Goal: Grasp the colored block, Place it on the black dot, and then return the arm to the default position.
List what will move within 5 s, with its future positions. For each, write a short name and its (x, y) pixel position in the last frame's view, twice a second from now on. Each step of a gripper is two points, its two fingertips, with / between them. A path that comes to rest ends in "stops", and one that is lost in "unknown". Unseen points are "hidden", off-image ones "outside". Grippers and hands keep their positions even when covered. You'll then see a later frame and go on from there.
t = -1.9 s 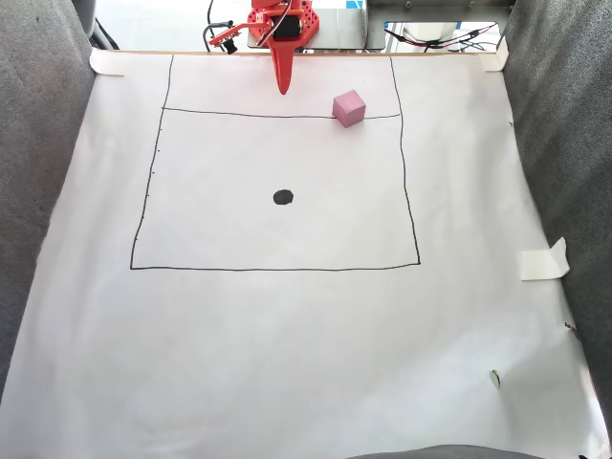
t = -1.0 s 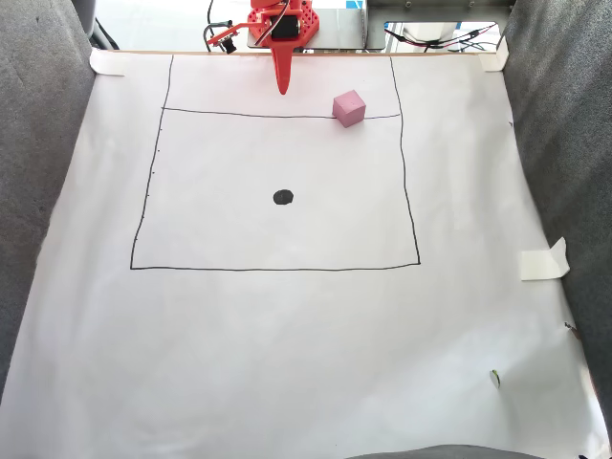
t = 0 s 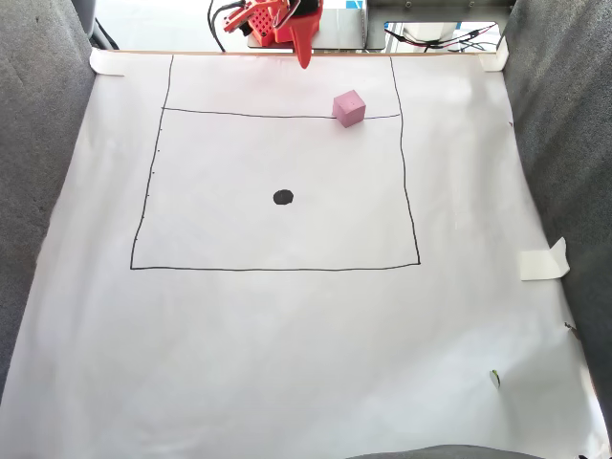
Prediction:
gripper: (304, 70)/(304, 70) (325, 48)/(325, 48) (345, 66)/(346, 66) (354, 81)/(354, 82) (345, 81)/(345, 81) (344, 73)/(358, 112) (332, 76)/(345, 118) (329, 79)/(342, 121) (330, 83)/(343, 123) (330, 84)/(341, 120) (327, 79)/(331, 92)

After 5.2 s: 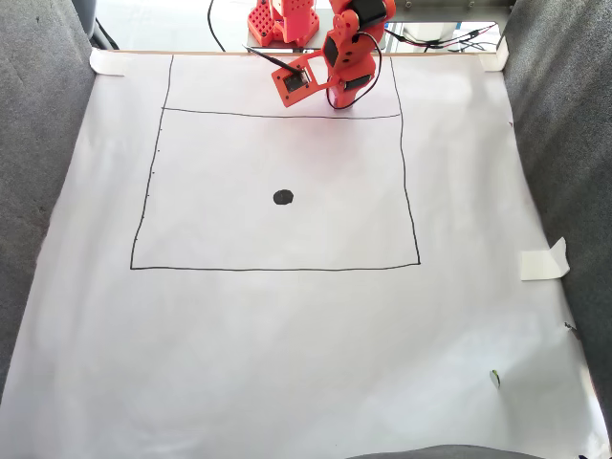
pink cube: (341, 94) (334, 106) (310, 128) (288, 151) (280, 171) (284, 185) (281, 185) stops
gripper: (325, 80)/(328, 90) (329, 96)/(330, 106) (304, 119)/(301, 129) (279, 149)/(274, 158) (277, 169)/(272, 178) (281, 175)/(276, 184) (284, 174)/(279, 183) (276, 175)/(271, 184) (278, 175)/(273, 184) (278, 173)/(272, 186) (278, 164)/(264, 196)

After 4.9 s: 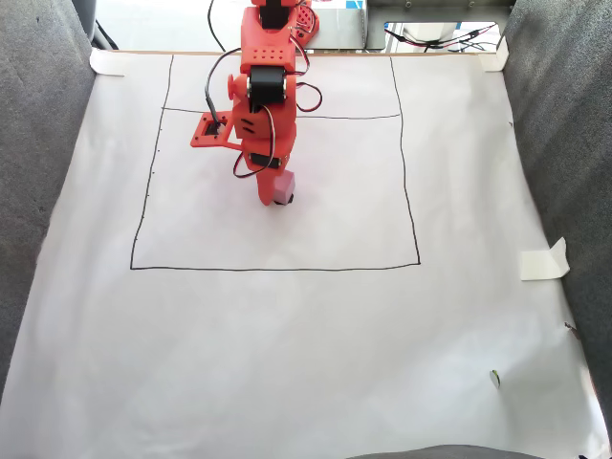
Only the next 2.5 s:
gripper: (278, 165)/(267, 191) (277, 145)/(257, 184) (289, 86)/(287, 90) (281, 65)/(281, 65) (278, 76)/(278, 76) (280, 88)/(280, 88)

